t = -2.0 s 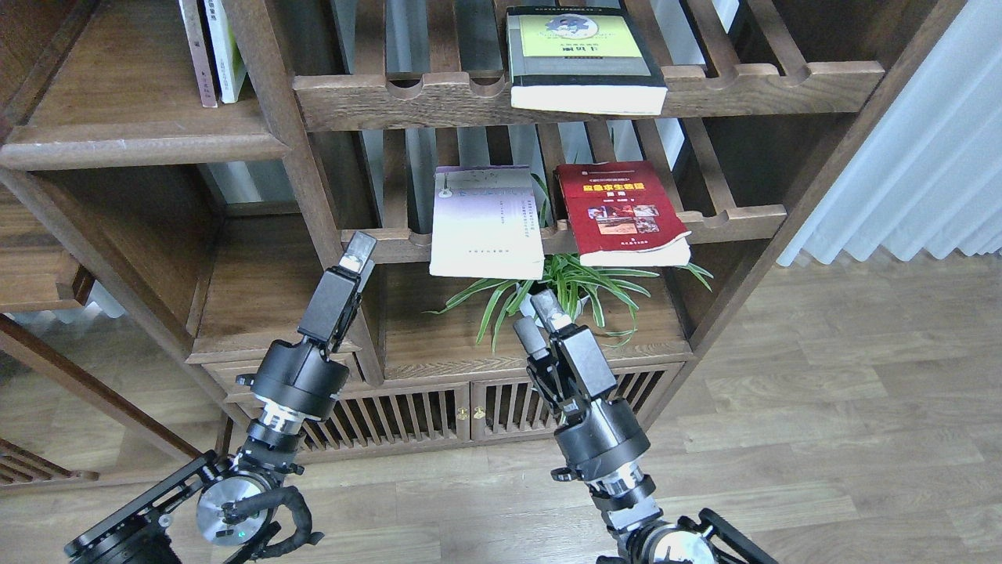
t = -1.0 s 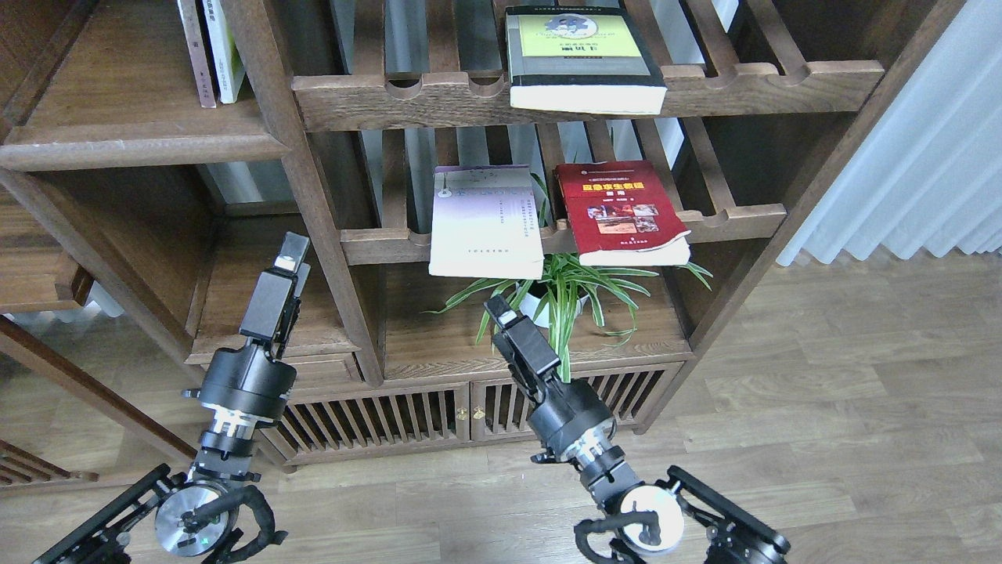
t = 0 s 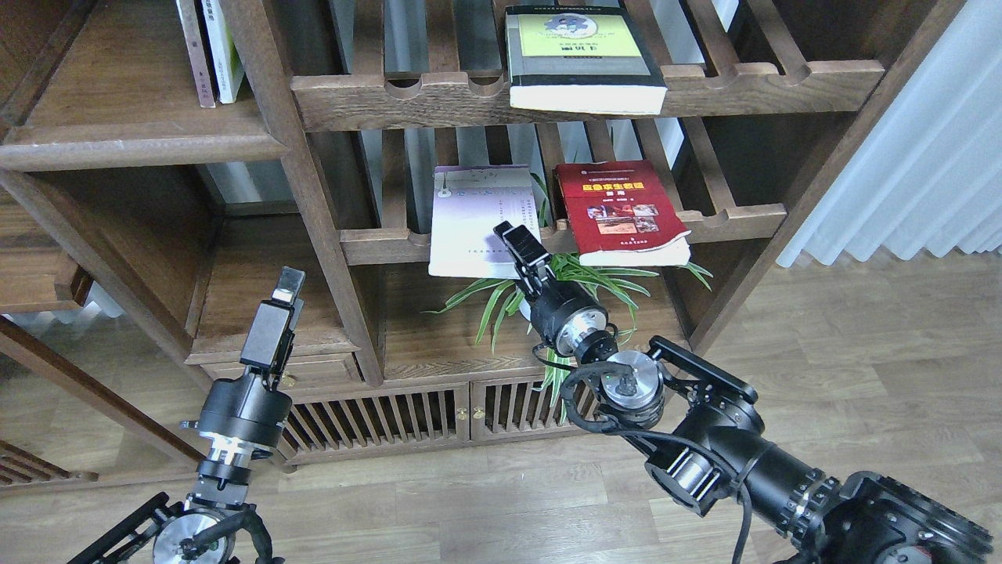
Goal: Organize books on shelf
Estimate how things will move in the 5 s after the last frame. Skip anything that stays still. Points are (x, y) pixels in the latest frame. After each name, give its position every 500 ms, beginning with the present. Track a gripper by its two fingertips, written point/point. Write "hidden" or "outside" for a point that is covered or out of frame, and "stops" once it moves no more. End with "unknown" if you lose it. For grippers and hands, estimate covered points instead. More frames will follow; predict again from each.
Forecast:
pale lavender book: (487, 221) (487, 221) (484, 219) (477, 212) (466, 209) (481, 215) (494, 228) (495, 251) (474, 274) (456, 289) (420, 304)
robot's left gripper: (267, 266)/(345, 294) (269, 270)/(346, 298) (270, 271)/(347, 299) (270, 273)/(347, 300) (266, 283)/(341, 307) (254, 268)/(330, 284) (326, 248)/(393, 278) (402, 270)/(457, 321) (335, 233)/(389, 284) (368, 249)/(417, 304) (390, 268)/(430, 318)
robot's right gripper: (540, 239)/(486, 271) (533, 238)/(484, 269) (520, 242)/(488, 262) (524, 233)/(515, 237) (508, 217)/(505, 218) (513, 225)/(511, 226) (549, 244)/(546, 246) (544, 261)/(541, 263) (523, 283)/(520, 285) (510, 291)/(507, 293) (476, 301)/(473, 304)

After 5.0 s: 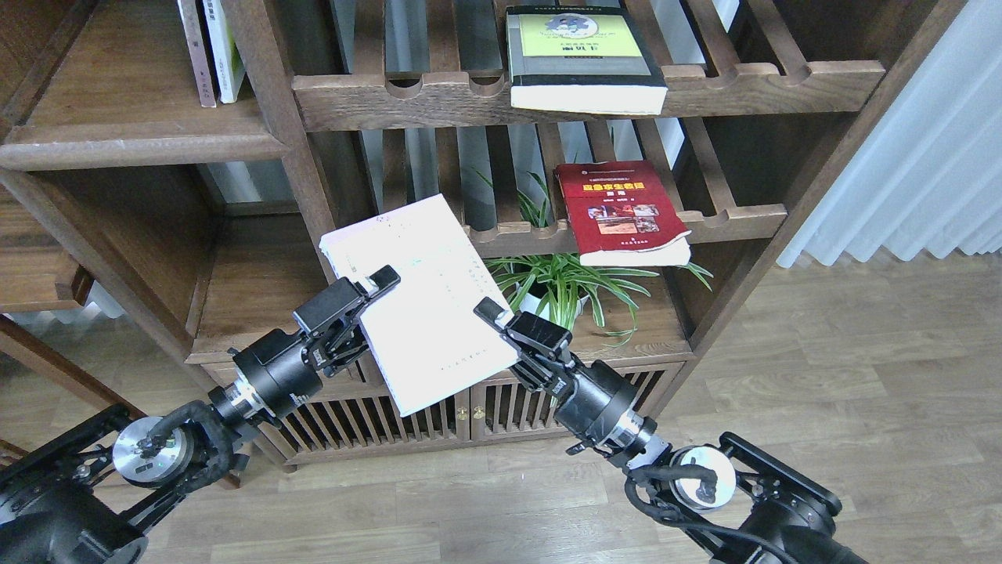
pale lavender book: (420, 304) (420, 307) (420, 310) (418, 312) (414, 309) (371, 293) (305, 269) (226, 212) (136, 125) (111, 103) (56, 54)
robot's left gripper: (390, 268)/(430, 318) (419, 279)/(432, 296) (426, 291)/(430, 297) (416, 289)/(420, 295) (419, 288)/(422, 294) (376, 275)/(379, 280) (295, 241)/(299, 247) (235, 196)/(239, 203) (139, 94)/(145, 103) (90, 63)/(95, 71) outside
robot's right gripper: (476, 301)/(473, 304) (476, 304)/(473, 307) (478, 302)/(470, 311) (497, 291)/(459, 328) (526, 282)/(476, 327) (535, 286)/(486, 327) (536, 287)/(487, 328) (529, 288)/(480, 330) (525, 289)/(477, 331) (521, 286)/(472, 329) (503, 280)/(454, 324)

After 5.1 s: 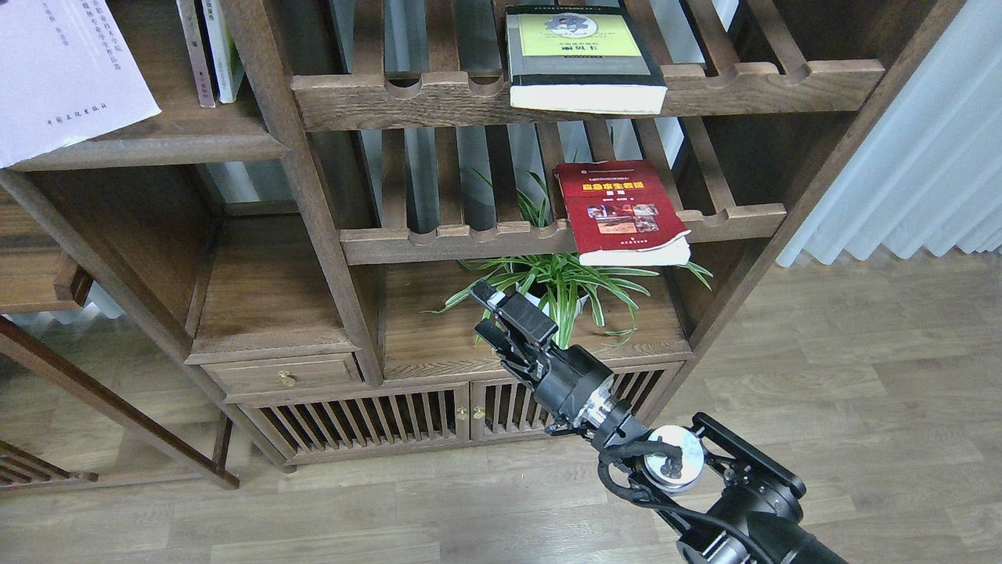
pale lavender book: (38, 38) (38, 37) (40, 34) (48, 27) (82, 19) (101, 6) (112, 0) (130, 1) (139, 7) (134, 18) (136, 25)

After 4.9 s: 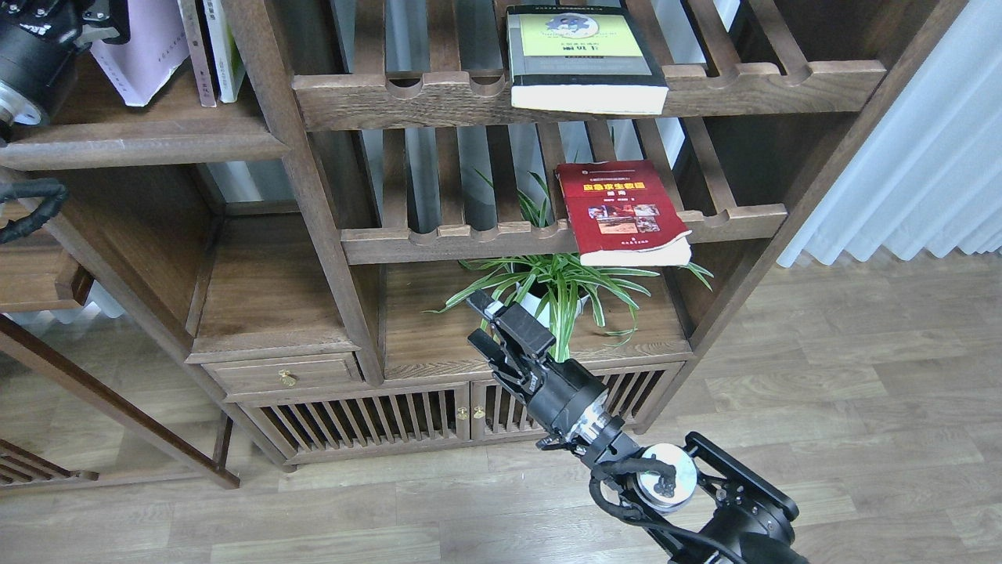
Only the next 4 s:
robot's left gripper: outside outside outside outside outside outside outside outside (236, 55)/(325, 118)
robot's right gripper: (496, 290)/(444, 332) (496, 291)/(444, 333) (496, 291)/(444, 333) (496, 291)/(444, 333) (495, 291)/(442, 334) (493, 276)/(438, 321) (495, 264)/(438, 309) stops

